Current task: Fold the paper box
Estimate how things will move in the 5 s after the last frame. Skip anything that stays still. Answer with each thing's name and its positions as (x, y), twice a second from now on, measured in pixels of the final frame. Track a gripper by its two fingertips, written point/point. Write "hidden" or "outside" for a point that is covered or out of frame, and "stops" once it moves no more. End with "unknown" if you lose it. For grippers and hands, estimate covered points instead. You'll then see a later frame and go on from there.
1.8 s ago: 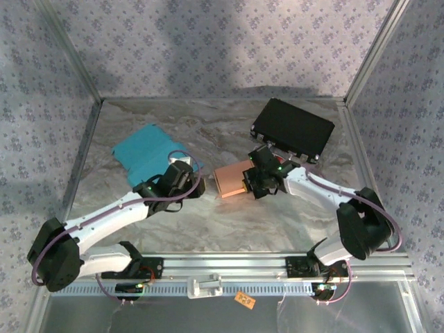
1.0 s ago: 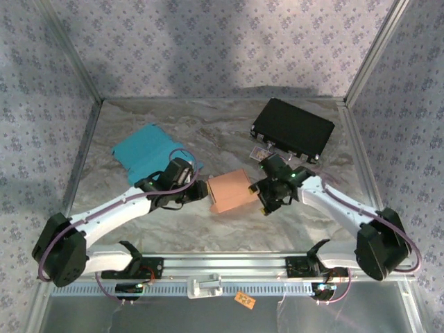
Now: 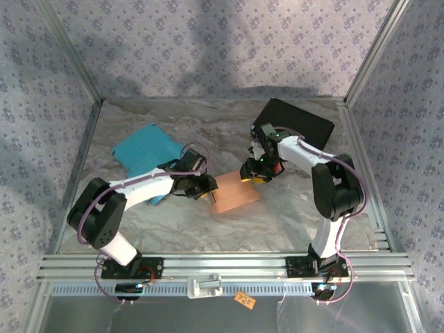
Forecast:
orange paper box: (234, 191) (234, 191) (235, 191) (231, 189) (229, 188) (229, 184) (235, 187) (239, 192) (241, 197) stops
robot's left gripper: (207, 193)/(215, 189) (210, 193)/(216, 189) (213, 190)/(215, 189) (209, 190)/(209, 190) (207, 190)/(208, 189) (201, 172)/(210, 172) (220, 188)/(227, 206) (221, 183)/(226, 201) (225, 188)/(230, 207) (229, 190)/(232, 209) (230, 190)/(233, 210)
robot's right gripper: (243, 180)/(254, 182) (244, 184)/(252, 185) (244, 183)/(259, 186) (240, 177)/(257, 183) (232, 177)/(244, 184) (236, 172)/(242, 178) (243, 173)/(248, 182) (245, 183)/(250, 193) (246, 191)/(250, 200) stops

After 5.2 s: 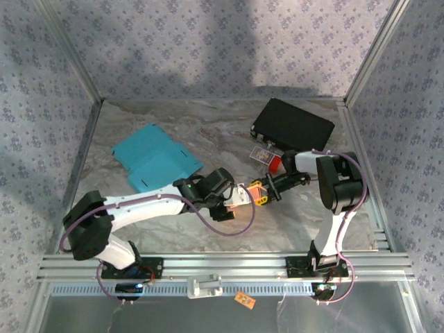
robot's left gripper: (228, 190)/(232, 212) (228, 189)/(232, 204) (230, 190)/(233, 203) (235, 188)/(238, 201) stops
robot's right gripper: (249, 193)/(253, 202) (252, 187)/(261, 207) (269, 178)/(281, 195) (275, 178)/(287, 189) (274, 178)/(286, 181) (271, 183)/(280, 180) (269, 180)/(278, 176) (266, 181)/(275, 179) (267, 181)/(271, 180) stops

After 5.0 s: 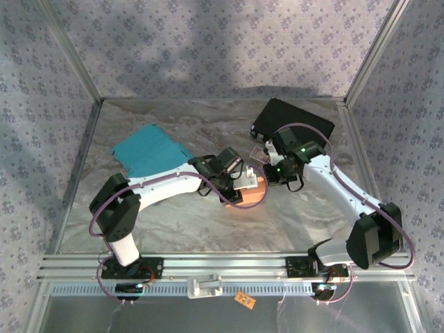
robot's left gripper: (238, 188)/(240, 198) (237, 186)/(240, 198) (232, 184)/(237, 198) (223, 174)/(230, 184) (218, 182)/(224, 187) (219, 186)/(223, 189) (221, 184)/(223, 186) (222, 185)/(223, 185) (225, 184)/(225, 184) stops

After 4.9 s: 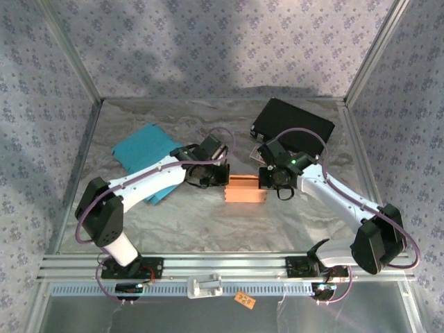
orange paper box: (245, 189) (244, 189) (243, 190) (244, 190) (244, 189) (246, 189) (245, 189) (244, 189) (246, 190) (250, 192) (259, 196)
robot's left gripper: (226, 182)/(226, 182) (225, 182)/(225, 182) (223, 183)/(223, 183) (224, 184)/(224, 184) (224, 187)/(225, 187) (225, 187)/(225, 187) (221, 191)/(226, 191) (216, 181)/(224, 178) (223, 187)/(226, 186) (227, 189)/(229, 189) (230, 192)/(232, 191)
robot's right gripper: (267, 183)/(267, 183) (267, 184)/(267, 184) (266, 184)/(266, 184) (266, 184)/(266, 184) (262, 179)/(274, 186) (263, 171)/(269, 189) (264, 184)/(269, 196) (264, 186)/(268, 196) (264, 186)/(268, 196) (264, 179)/(270, 195) (258, 179)/(262, 201)

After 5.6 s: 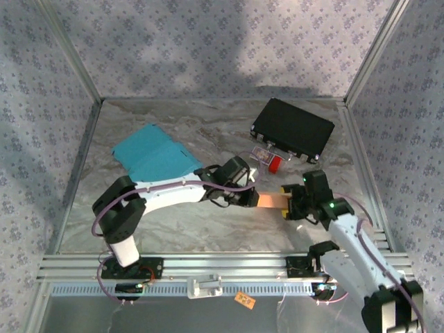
orange paper box: (270, 200) (282, 205) (282, 205) (282, 205) (291, 204) (298, 203) stops
teal and white cardboard box blank: (155, 162) (155, 162) (155, 162) (155, 162) (155, 162) (155, 162) (155, 162) (154, 161) (170, 141) (201, 127) (223, 126)
robot's left gripper: (254, 202)/(257, 202) (261, 212)/(264, 213) (214, 164)/(227, 165) (170, 178)/(183, 176) (150, 182)/(161, 175) (129, 164)/(137, 157) (127, 161)/(134, 154) (132, 163)/(138, 157) (138, 139)/(146, 134) (163, 128)/(177, 132) (186, 145)/(201, 157)
robot's right gripper: (281, 192)/(282, 209) (289, 208)/(291, 227) (255, 196)/(273, 203) (256, 203)/(273, 200) (276, 194)/(291, 192) (206, 173)/(221, 178) (179, 171)/(189, 181) (179, 171)/(183, 176) (185, 153)/(185, 153) (213, 102)/(213, 102) (236, 99)/(236, 99)

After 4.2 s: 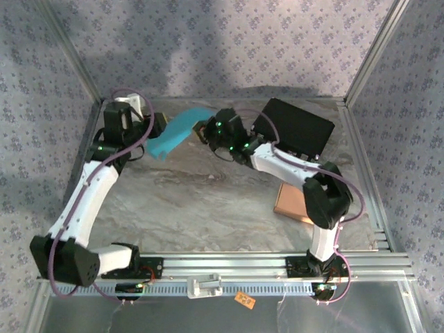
teal and white cardboard box blank: (178, 131) (216, 124) (223, 129) (222, 134) (217, 160) (212, 191) (215, 198) (216, 198) (219, 195) (219, 189) (220, 180)
robot's left gripper: (151, 120)/(161, 118) (175, 145)/(189, 155) (183, 138)/(200, 149) (189, 137)/(200, 144) (193, 141)/(193, 141) (178, 160)/(178, 160) (167, 175)/(171, 173) (172, 208)/(179, 200) (176, 196)/(177, 195) (177, 184)/(177, 184) (182, 168)/(182, 168)
robot's right gripper: (193, 129)/(194, 129) (227, 96)/(227, 96) (239, 100)/(239, 100) (238, 106)/(238, 106) (237, 104)/(238, 109) (225, 109)/(231, 126) (215, 142)/(224, 153) (219, 152)/(229, 161) (217, 153)/(227, 162) (212, 161)/(222, 169) (205, 139)/(216, 152)

